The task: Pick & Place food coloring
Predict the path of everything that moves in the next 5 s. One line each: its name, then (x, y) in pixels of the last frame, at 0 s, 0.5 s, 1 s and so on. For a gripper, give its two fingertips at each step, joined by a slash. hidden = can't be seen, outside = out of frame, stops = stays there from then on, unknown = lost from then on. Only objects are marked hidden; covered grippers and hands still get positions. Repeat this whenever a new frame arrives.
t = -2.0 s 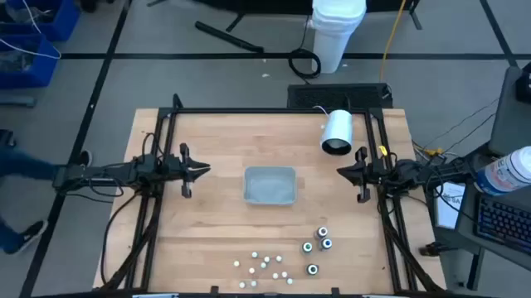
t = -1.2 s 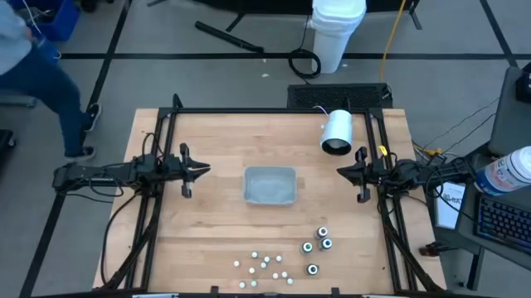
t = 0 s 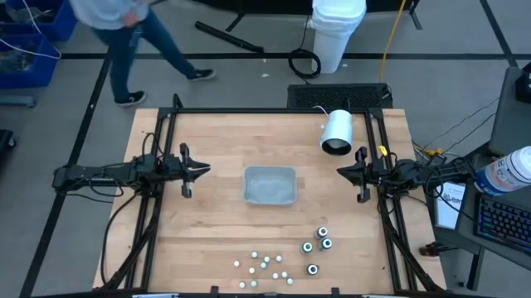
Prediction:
robot's right gripper: (335, 172)/(335, 172) (335, 172)/(335, 172) (335, 172)/(335, 172) (335, 172)/(335, 172) (335, 172)/(335, 172) (336, 171)/(336, 171) (331, 176)/(332, 173) (343, 229)/(343, 229) (343, 239)/(343, 239) (338, 242)/(338, 242) (339, 246)/(339, 234)

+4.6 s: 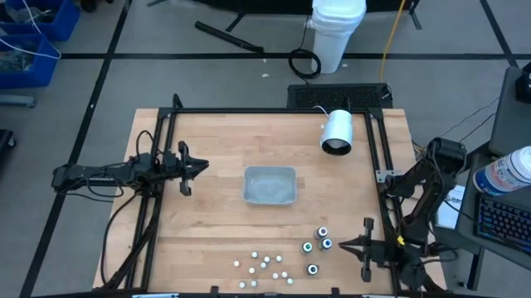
white-capped food coloring bottle: (325, 244) (325, 244) (325, 244) (325, 244) (325, 244) (325, 243) (325, 241) (326, 239) (326, 236) (302, 199) (263, 190)
robot's right gripper: (340, 247)/(340, 245) (338, 246)/(338, 232) (332, 250)/(331, 235) (327, 249)/(326, 235) (325, 249)/(325, 235) (325, 246)/(325, 237) (326, 247)/(325, 240) (327, 257)/(325, 249) (327, 246)/(326, 237) (300, 199)/(300, 192) (260, 190)/(260, 182)

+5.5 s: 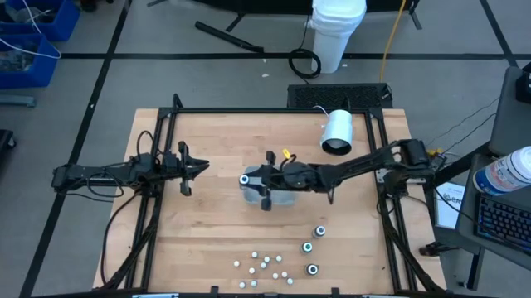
white-capped food coloring bottle: (245, 181) (248, 176) (253, 174) (252, 175) stops
robot's right gripper: (242, 181)/(243, 175) (245, 175)/(247, 169) (252, 172)/(255, 167) (248, 174)/(251, 169) (247, 177)/(250, 172) (248, 177)/(251, 172) (249, 176)/(252, 171) (247, 179)/(250, 173) (246, 180)/(251, 169) (261, 198)/(261, 183) (307, 205)/(307, 205)

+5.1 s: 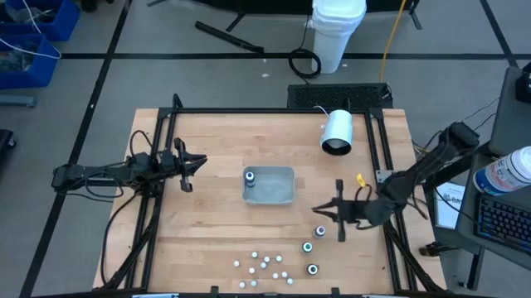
white-capped food coloring bottle: (319, 232) (319, 232) (319, 232) (319, 232) (319, 232) (319, 232) (319, 232) (319, 232) (319, 230) (318, 228) (302, 216)
robot's right gripper: (312, 210)/(312, 209) (322, 221)/(321, 209) (326, 231)/(324, 217) (323, 236)/(320, 221) (319, 235)/(317, 221) (318, 235)/(316, 221) (318, 235)/(316, 222) (318, 235)/(316, 222) (318, 234)/(316, 221) (318, 230)/(317, 223) (309, 217)/(309, 210)

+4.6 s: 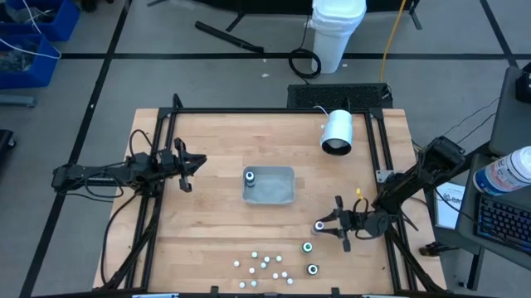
white-capped food coloring bottle: (318, 228) (298, 213) (279, 199) (265, 190) (260, 189) (255, 188) (251, 188) (250, 190) (248, 191) stops
robot's right gripper: (317, 230)/(317, 223) (308, 207)/(308, 200) (284, 188)/(285, 181) (257, 189)/(258, 182) (253, 188)/(254, 181) (247, 189)/(249, 183) (249, 186)/(251, 180) (248, 189)/(250, 183) (244, 191)/(246, 185) stops

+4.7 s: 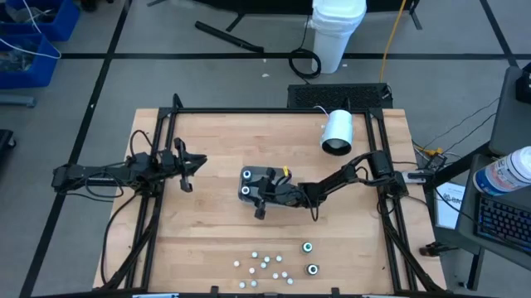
robot's right gripper: (243, 193)/(246, 184) (243, 190)/(247, 179) (252, 199)/(254, 185) (292, 204)/(292, 202) (308, 200)/(308, 200) (309, 200)/(309, 200) (305, 225)/(305, 219) (310, 255)/(306, 238) (308, 256)/(303, 240) stops

